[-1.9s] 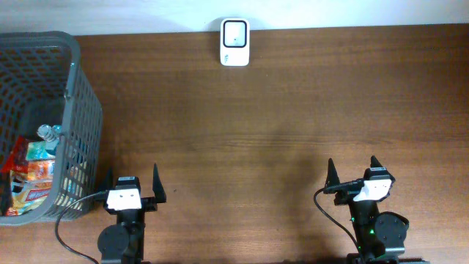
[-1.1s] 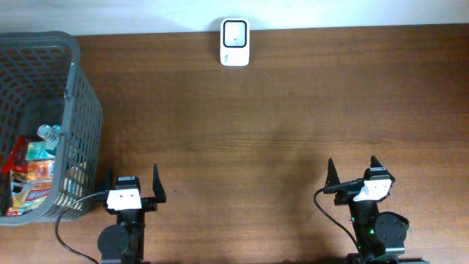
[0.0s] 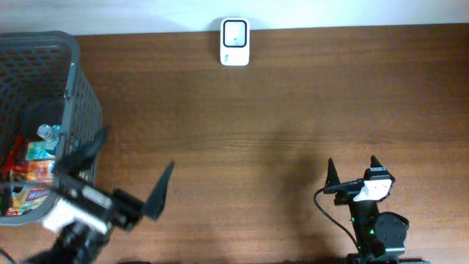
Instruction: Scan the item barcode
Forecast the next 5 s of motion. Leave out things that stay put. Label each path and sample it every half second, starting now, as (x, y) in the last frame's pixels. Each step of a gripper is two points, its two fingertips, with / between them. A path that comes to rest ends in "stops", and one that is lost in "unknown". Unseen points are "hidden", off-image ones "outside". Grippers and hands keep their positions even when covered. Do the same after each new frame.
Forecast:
blue mouthwash bottle: (52, 140) (52, 140) (52, 140) (52, 140) (49, 131) (65, 113) (166, 68) (262, 67) (283, 89) stops
robot's left gripper: (109, 122)/(167, 154) outside/(37, 28) (1, 124)/(40, 105) (48, 139)/(75, 133) (58, 142)/(71, 139) (17, 101)/(31, 96) (80, 11)/(96, 12) (260, 56)/(270, 61) (286, 83)/(296, 90) (282, 63)/(308, 82) (119, 6)/(171, 11)

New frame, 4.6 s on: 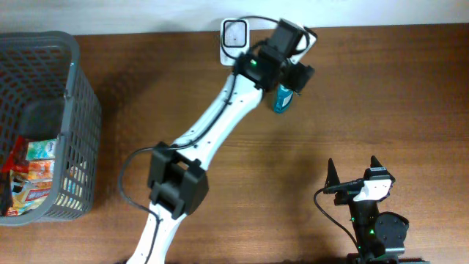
green tissue pack: (42, 150) (42, 150) (42, 150) (42, 150) (42, 149) (29, 118) (95, 46) (222, 78) (245, 105) (244, 111) (244, 111)
robot's left gripper: (276, 52)/(305, 72) (37, 29)/(91, 17) outside/(23, 119) (28, 163)/(59, 140) (51, 161)/(53, 159) (30, 126)/(31, 125) (56, 47)/(57, 47) (236, 103)/(237, 103) (237, 99)/(255, 104) (126, 34)/(172, 36) (34, 117)/(73, 91)

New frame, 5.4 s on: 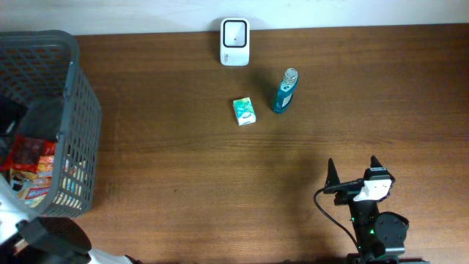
green tissue pack: (244, 111) (244, 111) (244, 111) (244, 111) (249, 110) (260, 107) stops
orange tissue pack: (47, 166) (47, 169) (39, 142) (145, 118) (228, 103) (235, 102) stops
robot's left gripper: outside/(23, 120) (49, 181)/(62, 154) (51, 164)/(54, 158) (166, 61)/(171, 57) (225, 116)/(230, 115) (219, 101)/(250, 96) (50, 49)/(86, 21) (19, 151)/(39, 119) (39, 153)/(61, 128) (50, 157)/(55, 151) (33, 164)/(57, 137)

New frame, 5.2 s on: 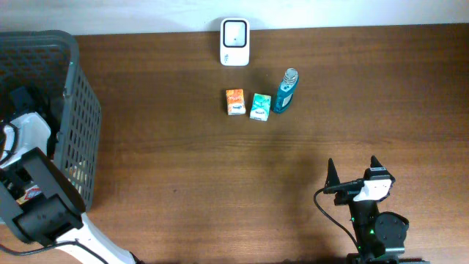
red snack bag: hidden hidden (84, 55) (209, 67) (208, 100) (208, 100) (207, 100) (207, 100) (207, 100) (207, 100) hidden
yellow snack bag: (40, 191) (40, 191) (40, 191) (40, 191) (40, 191) (40, 191) (41, 190) (44, 187) (50, 130) (107, 65) (232, 125)
robot's left gripper: (41, 168)/(60, 146) (43, 144)/(44, 143) (106, 48)/(107, 47) (201, 87)/(202, 87) (210, 93)/(227, 95) (3, 92)/(32, 66) (40, 185)/(55, 156) (61, 194)/(67, 176) (29, 142)/(29, 142) (145, 57)/(145, 57) (227, 126)/(227, 126)

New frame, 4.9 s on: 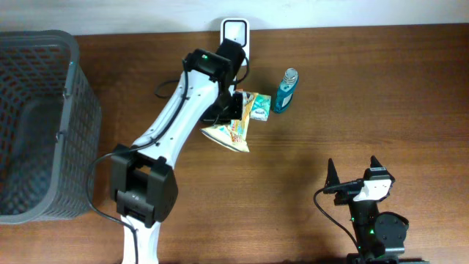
blue mouthwash bottle: (285, 91) (285, 91) (285, 91) (285, 91) (285, 91) (285, 91) (285, 91) (285, 91) (286, 96) (289, 107) (291, 114)
yellow snack bag: (232, 122) (234, 144) stops
robot's left gripper: (227, 124)/(227, 124) (216, 115)/(236, 115) (179, 85)/(222, 89) (166, 91)/(205, 91) (161, 98)/(199, 94) (154, 98)/(192, 92) stops
robot's right gripper: (332, 159)/(370, 156) (332, 159)/(370, 156) (332, 159)/(370, 156) (332, 159)/(370, 156) (307, 173)/(340, 146) (287, 112)/(306, 98) (290, 53)/(316, 64) (281, 63)/(304, 71) (286, 76)/(306, 80) (299, 101)/(320, 104) (287, 109)/(310, 105)

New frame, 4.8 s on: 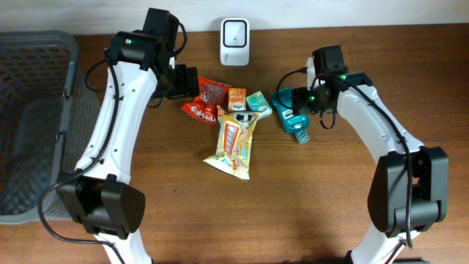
blue mouthwash bottle: (291, 114) (290, 114) (286, 103) (283, 96) (281, 88) (265, 66) (235, 41) (237, 45) (240, 46) (303, 57) (384, 98)
robot's right gripper: (294, 105)/(317, 104) (276, 113)/(299, 104) (282, 96)/(293, 93) (271, 98)/(294, 90) (273, 96)/(288, 90) (255, 61)/(271, 57) (227, 41)/(244, 38) (232, 41)/(248, 40) (232, 45)/(249, 44) (310, 46)/(326, 51) (429, 103)/(446, 120)

